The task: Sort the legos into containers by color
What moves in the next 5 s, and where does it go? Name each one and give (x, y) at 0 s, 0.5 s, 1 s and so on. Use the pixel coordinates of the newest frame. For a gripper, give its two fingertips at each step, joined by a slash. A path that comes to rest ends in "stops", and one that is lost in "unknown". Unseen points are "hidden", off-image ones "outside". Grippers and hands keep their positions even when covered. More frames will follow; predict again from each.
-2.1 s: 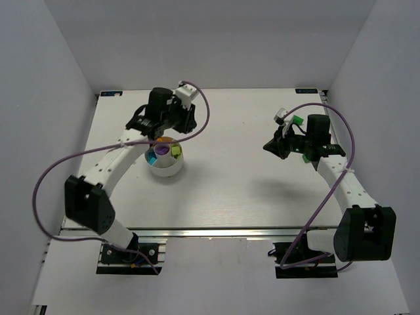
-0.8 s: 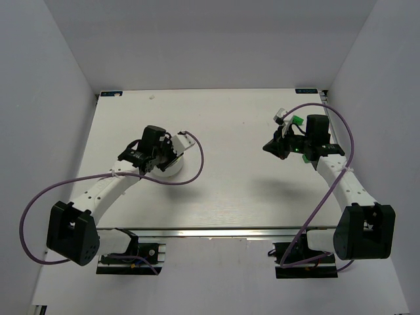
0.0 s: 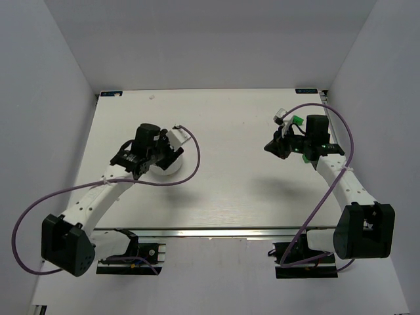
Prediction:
small green lego brick: (307, 157) (307, 157) (307, 157) (308, 157) (277, 162) (251, 165) (240, 166) hidden hidden hidden hidden
robot's left gripper: (166, 148)/(174, 158) (157, 151)/(175, 159) (154, 154)/(174, 161) (154, 154)/(174, 162) (190, 159)/(197, 162) (226, 155)/(233, 154) (237, 164)/(247, 162) (240, 165)/(245, 164) (201, 151)/(206, 151) (173, 153)/(177, 157) (167, 154)/(170, 159)
robot's right gripper: (265, 147)/(265, 147) (291, 137)/(303, 135) (303, 155)/(315, 154) (305, 160)/(313, 158) (285, 165)/(289, 161) (246, 170)/(247, 163) (236, 170)/(237, 162) (238, 170)/(239, 162) (246, 167)/(246, 167) (251, 163)/(251, 163) (252, 163)/(252, 163)

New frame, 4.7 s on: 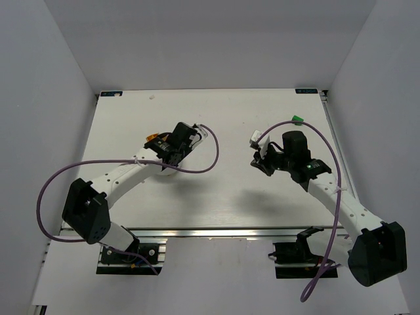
green lego brick: (297, 120) (297, 120) (297, 120) (297, 120) (297, 120) hidden hidden (255, 169) (242, 170) (237, 171) (232, 170)
robot's left gripper: (169, 151)/(173, 155) (163, 150)/(170, 159) (169, 149)/(169, 149) (178, 155)/(195, 164) (172, 159)/(190, 168) (171, 160)/(189, 169) (188, 158)/(205, 164) (223, 165)/(234, 162) (234, 168)/(242, 164) (236, 169)/(241, 167) (232, 168)/(238, 167)
robot's right gripper: (251, 163)/(251, 163) (252, 163)/(252, 162) (259, 157)/(259, 157) (275, 123)/(292, 115) (295, 126)/(305, 117) (294, 124)/(300, 118) (288, 139)/(290, 136) (254, 171)/(253, 166) (239, 174)/(238, 168) (235, 173)/(235, 167) (234, 180)/(234, 160)

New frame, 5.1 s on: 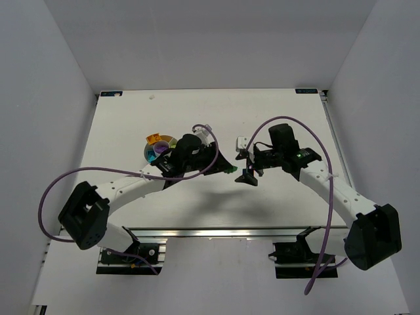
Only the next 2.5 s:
robot's left gripper: (225, 168)/(232, 166) (176, 160)/(184, 158) (160, 157)/(169, 155) (158, 157)/(169, 154) (162, 155)/(175, 152) (180, 155)/(196, 167)
robot's right gripper: (234, 179)/(235, 160) (244, 166)/(244, 166) (248, 163)/(248, 163) (250, 161)/(250, 161) (248, 165)/(252, 157) (252, 158)/(267, 145)

